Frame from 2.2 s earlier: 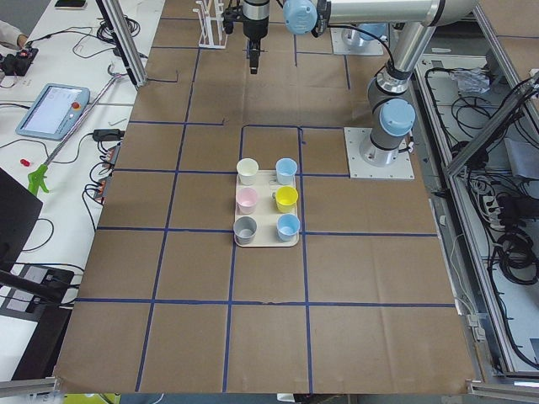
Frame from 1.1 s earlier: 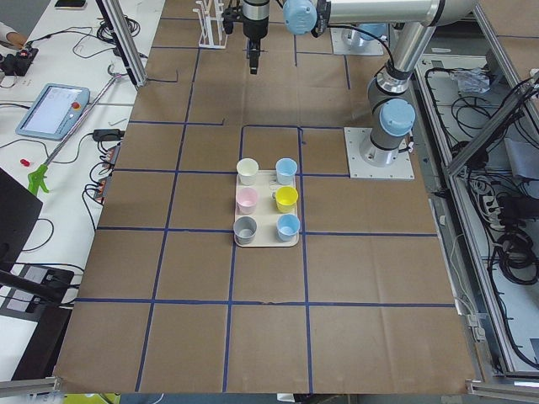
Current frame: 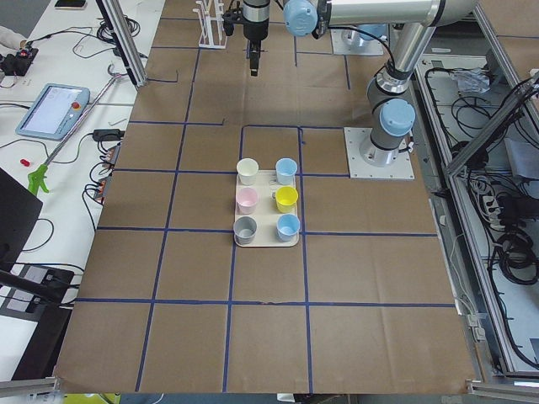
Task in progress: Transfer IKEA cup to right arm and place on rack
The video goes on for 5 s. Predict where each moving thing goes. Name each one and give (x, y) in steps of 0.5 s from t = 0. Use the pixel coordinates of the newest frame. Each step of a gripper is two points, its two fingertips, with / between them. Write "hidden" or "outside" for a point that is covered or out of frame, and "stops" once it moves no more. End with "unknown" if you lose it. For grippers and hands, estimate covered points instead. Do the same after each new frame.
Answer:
cream cup: (248, 171) (248, 171) (248, 171) (248, 171) (248, 171) (248, 171) (245, 165) (239, 153) (233, 142) (226, 107) (219, 68)
robot's left gripper: (254, 78)/(256, 61) (252, 105)/(253, 86) (256, 130)/(257, 110) (252, 149)/(253, 129) (248, 167)/(249, 147) (249, 172)/(251, 153) (249, 172)/(251, 157) (248, 163)/(248, 163) (241, 145)/(241, 145) (225, 95)/(225, 95) (221, 55)/(221, 55)
robot's right gripper: outside outside outside outside outside outside outside/(236, 1) outside/(242, 4) outside/(247, 16) outside/(249, 19) outside/(251, 19)

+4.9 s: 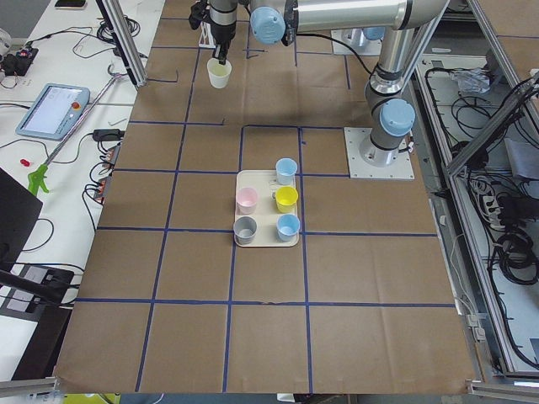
cream cup: (219, 73) (219, 52) (220, 31) (231, 30) (243, 29) stops
robot's left gripper: (223, 65)/(223, 64) (217, 33)/(217, 33) (226, 25)/(226, 25) (244, 27)/(245, 27) (253, 25)/(253, 25) stops
robot's right gripper: outside/(251, 19) outside/(251, 20) outside/(252, 21) (245, 2)/(252, 24) (243, 7)/(253, 29) (241, 10)/(252, 31) (241, 15)/(253, 35) (238, 16)/(250, 37) (236, 19)/(248, 39) stops

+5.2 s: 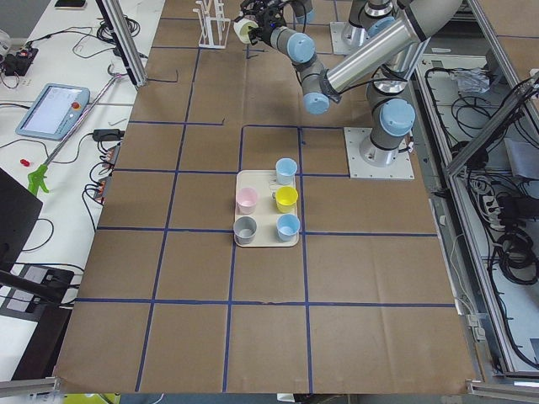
cream cup: (245, 30) (239, 26) (234, 24) hidden hidden hidden hidden hidden (197, 10) (196, 14) (195, 19)
robot's left gripper: (251, 27)/(257, 24) (244, 36)/(262, 22) (231, 50)/(246, 33) (212, 74)/(219, 52) (225, 78)/(225, 59) (247, 66)/(245, 48) (250, 75)/(251, 58) (262, 105)/(263, 86) (281, 138)/(282, 118) (286, 152)/(287, 132) (290, 162)/(291, 144)
robot's right gripper: (237, 23)/(245, 38) (235, 22)/(243, 37) (222, 9)/(228, 23) outside outside outside outside outside (193, 3)/outside (193, 2)/outside outside

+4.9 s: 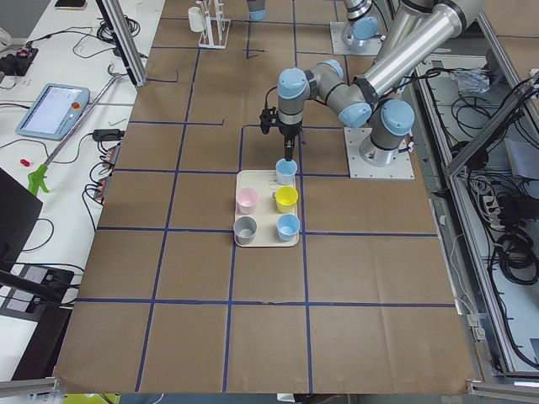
light blue cup: (286, 171) (286, 171) (286, 171) (277, 170) (261, 156) (228, 107) (205, 68) (213, 55) (221, 42) (227, 35) (232, 35)
robot's left gripper: (289, 160)/(290, 141) (293, 170)/(293, 151) (292, 174)/(292, 155) (285, 169)/(285, 163) (264, 152)/(264, 152) (234, 107)/(234, 106) (205, 49)/(205, 48) (206, 24)/(206, 23) (230, 31)/(230, 31) (243, 29)/(243, 28) (248, 31)/(249, 31)
robot's right gripper: outside outside outside outside outside/(228, 5) outside/(237, 11) outside/(242, 11) outside/(243, 13) outside/(244, 14) outside/(245, 18) (241, 3)/(250, 25)

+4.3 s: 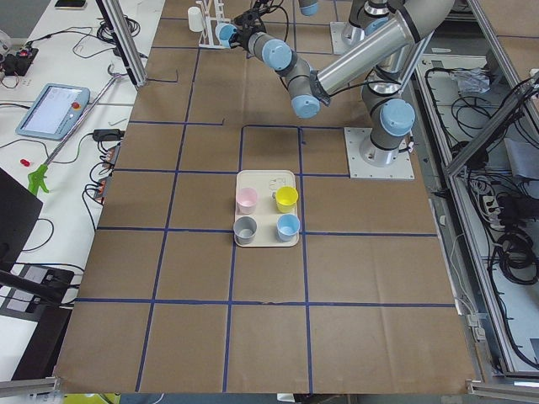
light blue cup: (226, 35) (230, 35) (235, 35) (238, 35) (238, 35) (238, 35) (239, 35) (239, 35) (235, 31) (226, 23) hidden
robot's left gripper: (239, 29)/(240, 29) (247, 31)/(248, 31) (249, 32)/(249, 32) (249, 32)/(249, 31) (248, 32)/(249, 32) (248, 32)/(249, 32) (248, 32)/(249, 31) (247, 32)/(250, 30) (239, 36)/(258, 27) (229, 48)/(248, 35) (201, 70)/(212, 49)
robot's right gripper: outside/(244, 15) outside/(248, 22) (242, 9)/(253, 31) (242, 16)/(253, 36) (236, 21)/(249, 41) (233, 24)/(246, 44) (232, 26)/(243, 44) (233, 28)/(242, 43) (232, 28)/(242, 43) (222, 16)/(231, 32) outside/(214, 2)

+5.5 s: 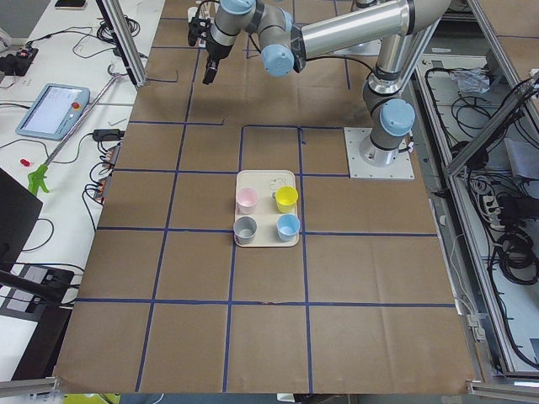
robot's left gripper: (205, 82)/(209, 62) (246, 76)/(245, 57) (255, 73)/(253, 55) (251, 71)/(251, 53) stops

